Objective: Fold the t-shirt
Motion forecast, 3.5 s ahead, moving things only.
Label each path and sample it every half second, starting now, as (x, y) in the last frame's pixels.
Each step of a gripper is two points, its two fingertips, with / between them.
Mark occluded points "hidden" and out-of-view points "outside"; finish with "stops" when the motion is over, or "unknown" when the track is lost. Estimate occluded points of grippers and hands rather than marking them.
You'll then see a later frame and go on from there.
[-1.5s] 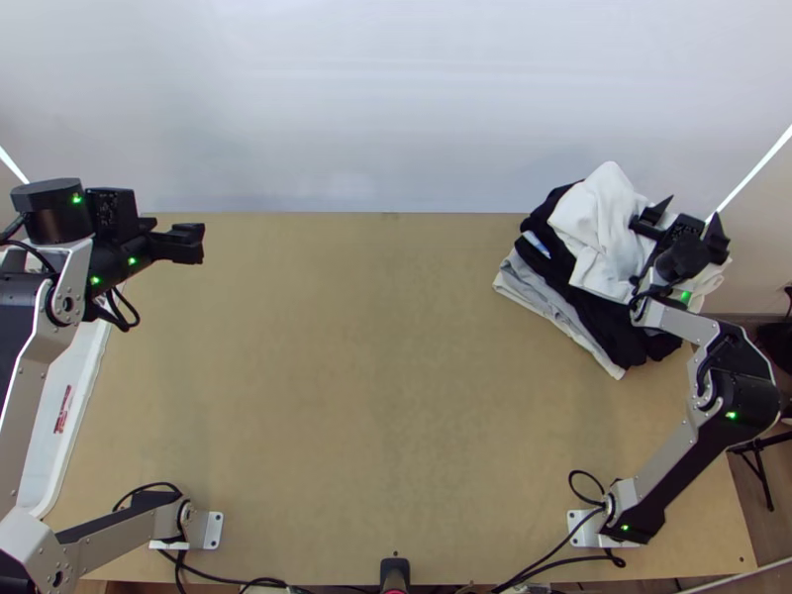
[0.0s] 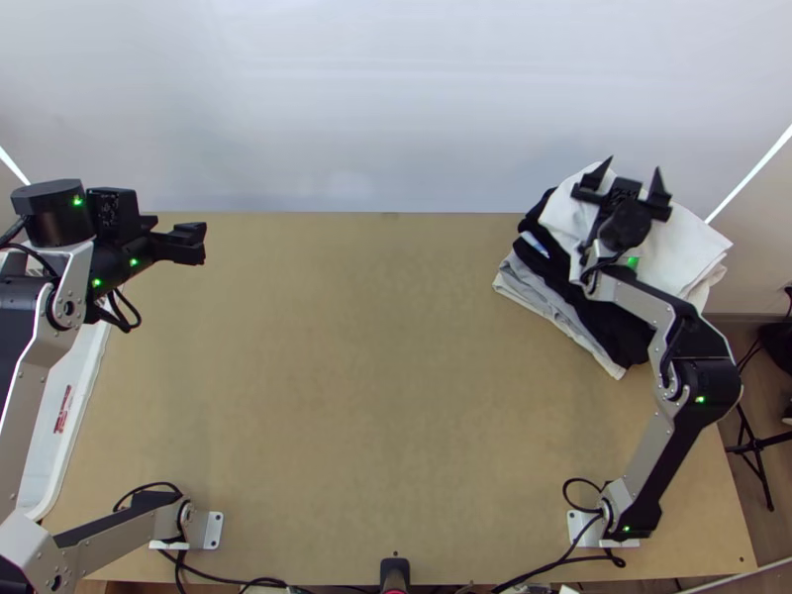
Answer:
robot's left gripper: (157, 220)/(208, 227) (160, 219)/(211, 227) (138, 188)/(193, 188) (72, 215)/(139, 206) (58, 306)/(127, 298) (103, 338)/(165, 333) (145, 358)/(194, 352) (147, 361)/(195, 354)
robot's right gripper: (605, 156)/(654, 167) (585, 195)/(631, 204) (620, 145)/(685, 156) (711, 184)/outside (652, 348)/(736, 338) (563, 361)/(624, 342) (531, 373)/(578, 356) (534, 371)/(581, 358)

